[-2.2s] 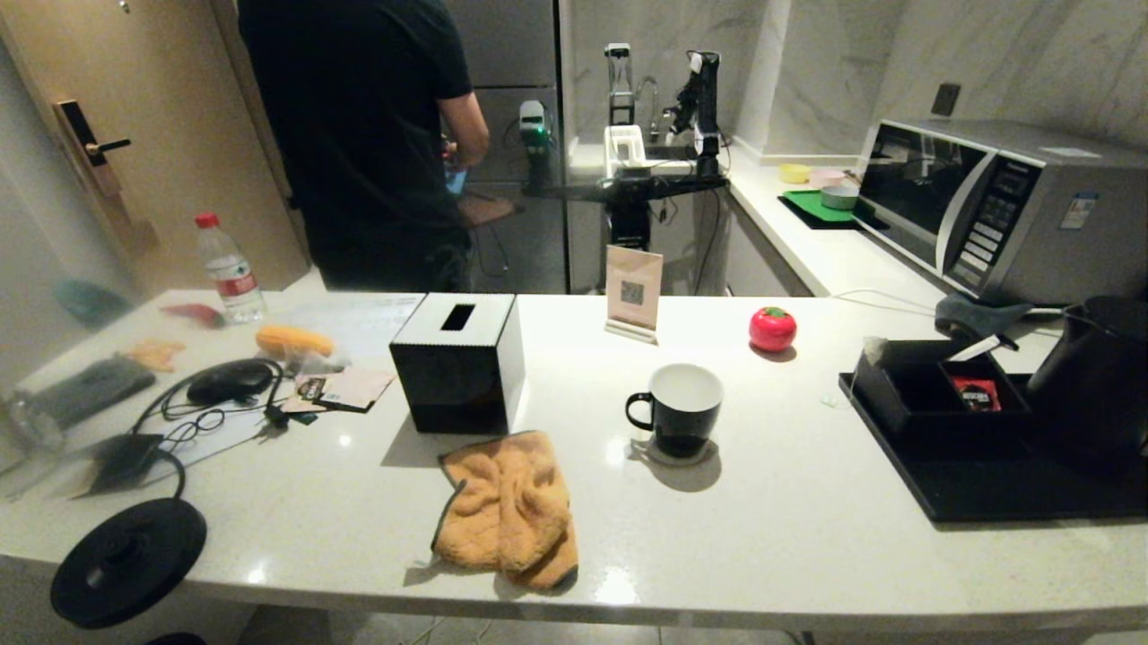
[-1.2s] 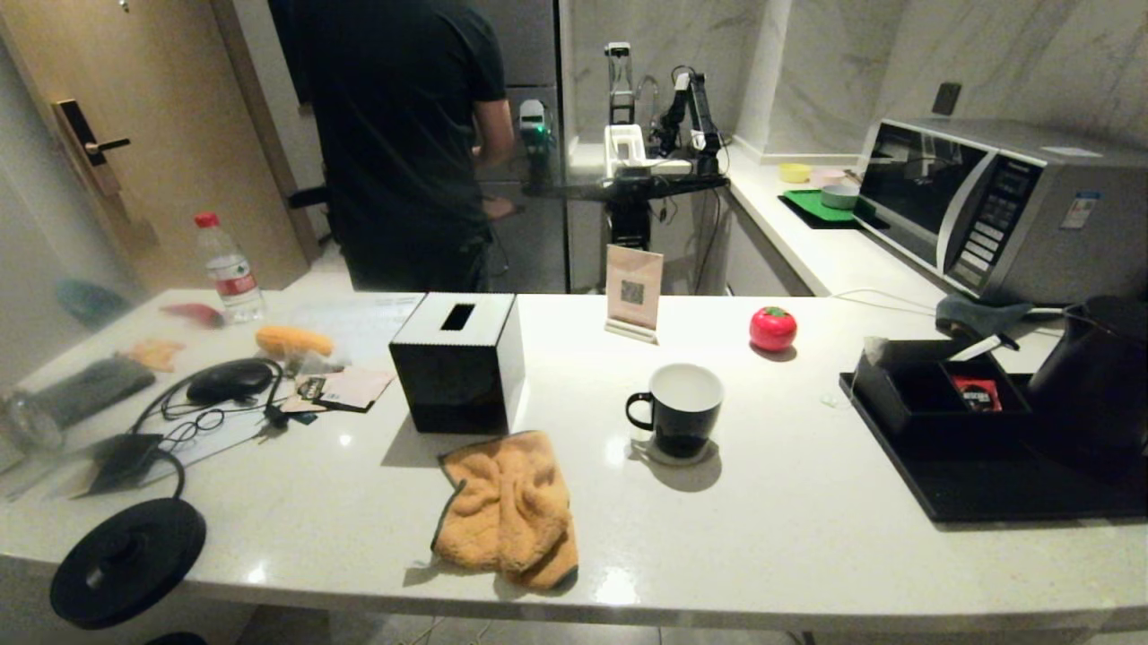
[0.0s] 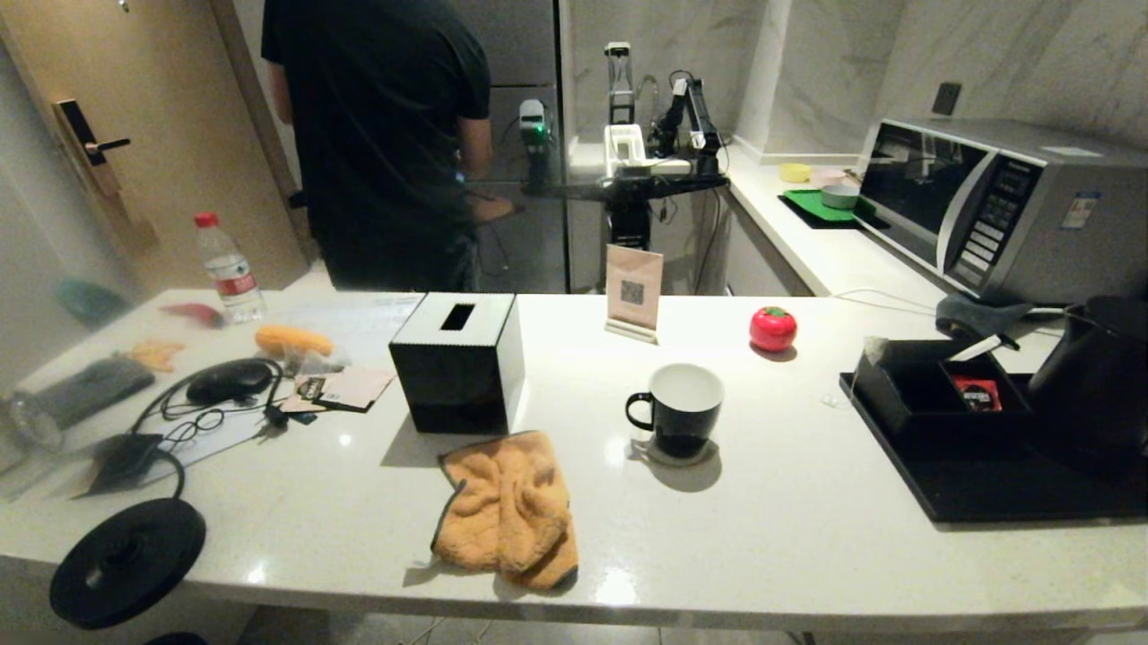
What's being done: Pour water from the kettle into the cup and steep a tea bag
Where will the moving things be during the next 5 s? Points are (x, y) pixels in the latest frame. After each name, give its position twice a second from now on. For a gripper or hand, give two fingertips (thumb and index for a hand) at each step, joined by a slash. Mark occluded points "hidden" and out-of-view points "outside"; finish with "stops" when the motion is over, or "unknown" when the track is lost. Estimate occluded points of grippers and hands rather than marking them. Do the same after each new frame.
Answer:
hand on the right: outside (481, 150)/(486, 154) (486, 152)/(492, 156) (490, 154)/(495, 159) (490, 156)/(495, 162) (491, 157)/(496, 163) (491, 157)/(497, 163) (491, 156)/(497, 162) (491, 152)/(497, 158) (488, 137)/(495, 143) (470, 115)/(481, 120)

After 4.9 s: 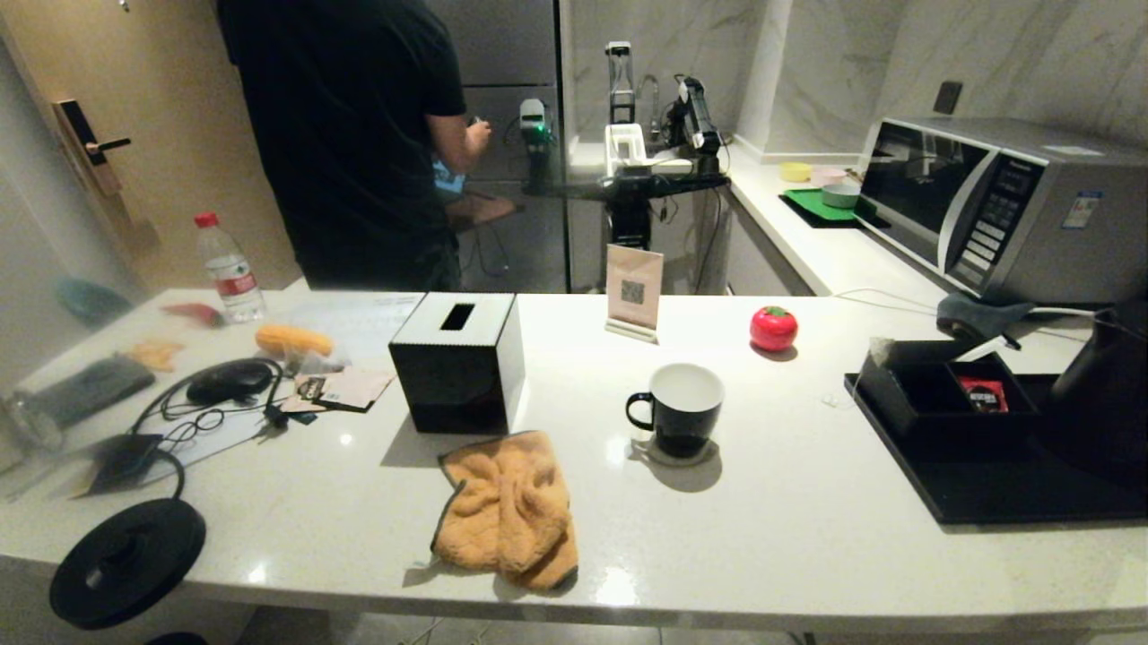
black electric kettle: (1114, 376) (1116, 370) (1114, 363) (1110, 354) (1105, 346) (1085, 331) (1065, 317) (1013, 311) (960, 305) (922, 309) (887, 315)
hand on the right: (479, 122)/(490, 129) (447, 97)/(458, 99) (431, 103)/(440, 108) (447, 111)/(458, 117) (468, 120)/(483, 125) (474, 109)/(488, 118) (481, 99)/(493, 111) stops
robot's right gripper: outside outside outside outside outside outside outside (1104, 240)/(1135, 244) (1054, 226)/(1086, 229) (1016, 225)/(1049, 227) (982, 224)/(1015, 223)

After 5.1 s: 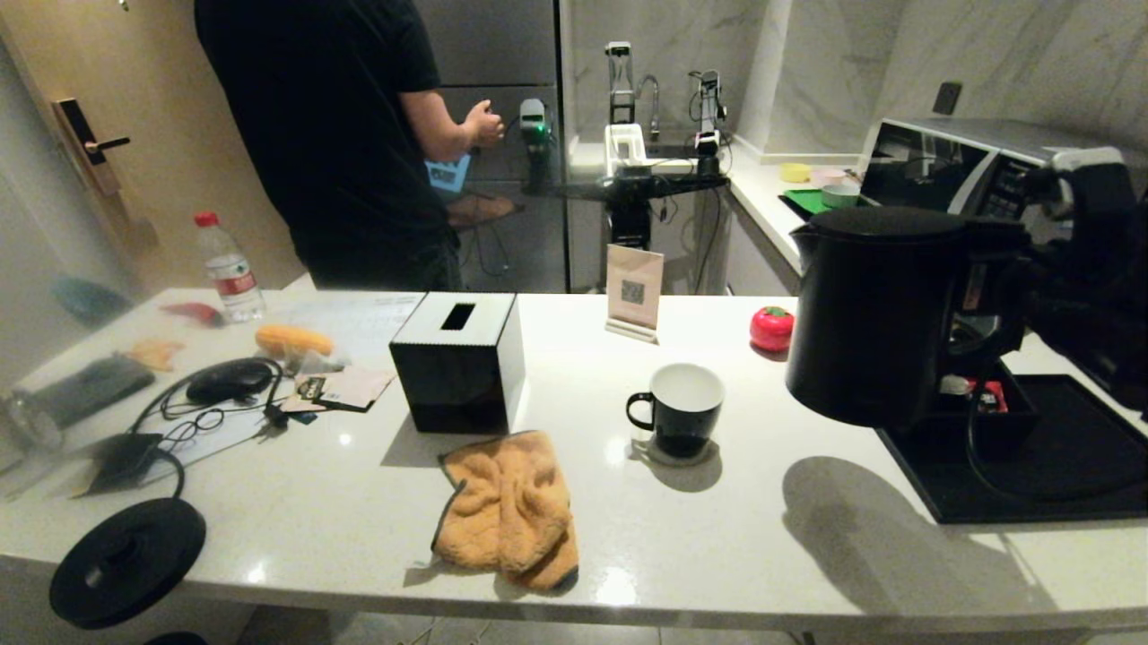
black electric kettle: (883, 315) (863, 329) (847, 346) (833, 355) (820, 364) (815, 362) (812, 357) stops
robot's right gripper: (977, 227)/(1010, 225) (949, 231)/(982, 226) (915, 244)/(946, 236) (878, 259)/(906, 248) (865, 263)/(892, 251) (854, 245)/(879, 230) (838, 236)/(861, 219) (833, 237)/(855, 219) (826, 240)/(847, 221) (824, 244)/(843, 225) (818, 246)/(835, 227)

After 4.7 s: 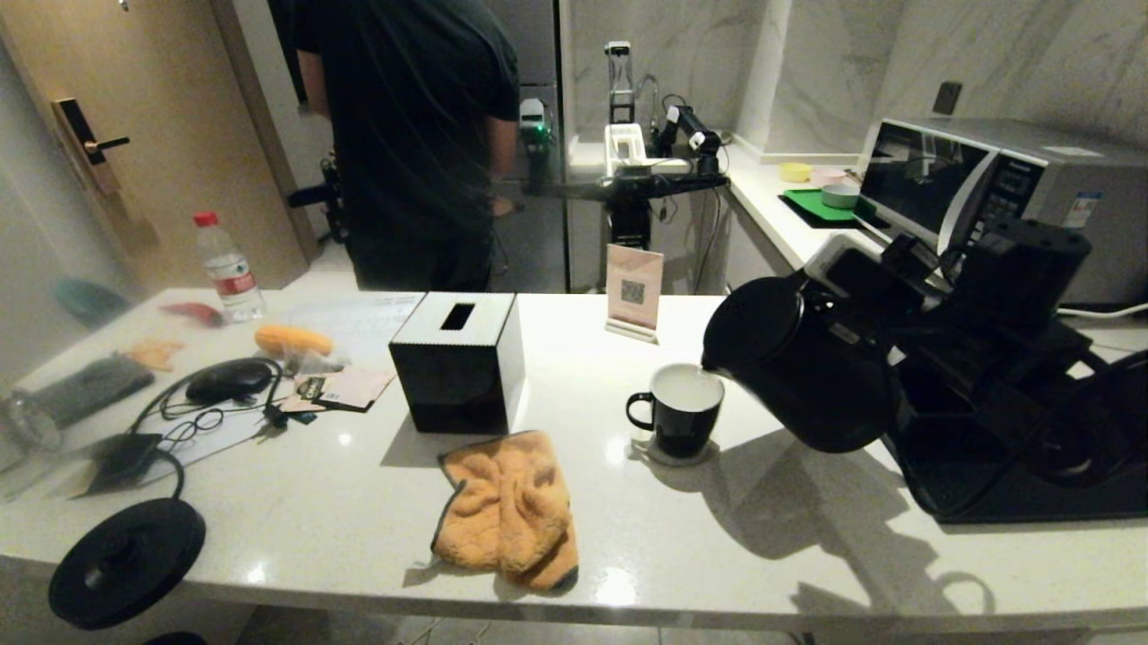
hand on the right: outside outside outside outside outside (488, 135)/(494, 140) (469, 120)/(478, 126) (445, 107)/(455, 114) (439, 106)/(450, 115) (449, 116)/(459, 126) (458, 126)/(468, 137)
robot's right gripper: (821, 245)/(840, 226) (814, 243)/(831, 224) (809, 242)/(825, 223) (810, 240)/(826, 221) (809, 237)/(823, 218) (803, 241)/(817, 221) stops

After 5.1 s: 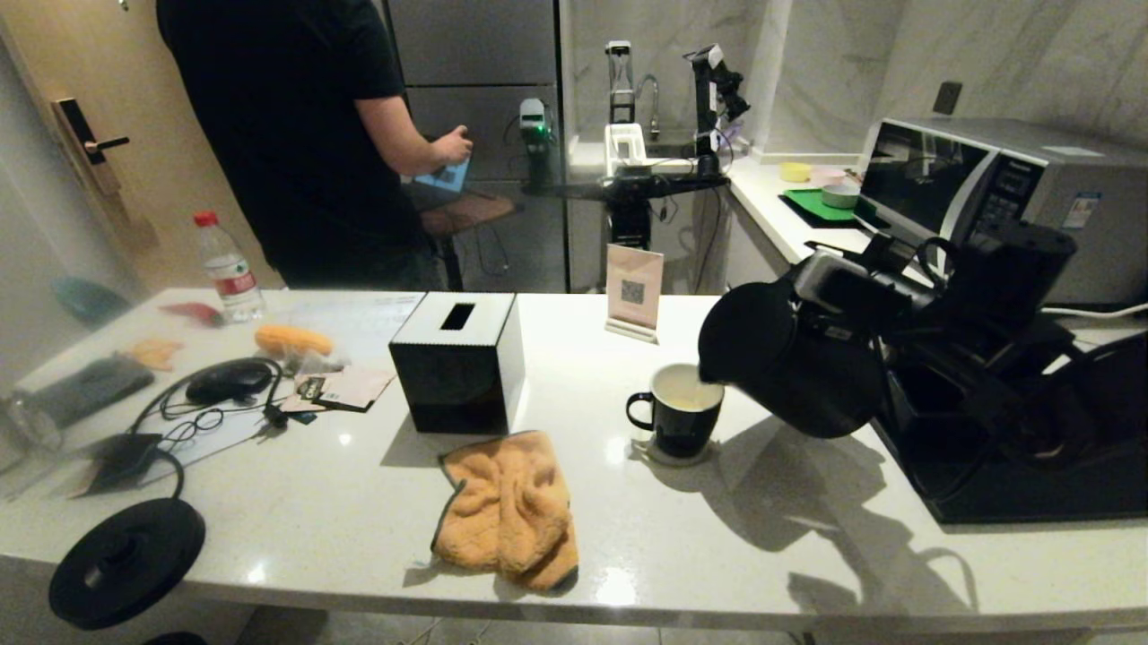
black electric kettle: (798, 355) (803, 342) (805, 329) (835, 315) (904, 306) (985, 293) (1048, 308) (1111, 323) (1126, 337) (1135, 349) (1134, 348)
hand on the right: (461, 129)/(470, 140) (453, 140)/(462, 152) (450, 150)/(458, 159) (452, 146)/(461, 156) (446, 126)/(456, 137) (445, 106)/(456, 115) outside outside outside outside outside
robot's right gripper: (804, 243)/(818, 224) (823, 227)/(839, 209) (839, 211)/(859, 193) (893, 201)/(917, 187) (979, 202)/(1007, 191) (1087, 201)/(1119, 195) outside outside outside outside outside

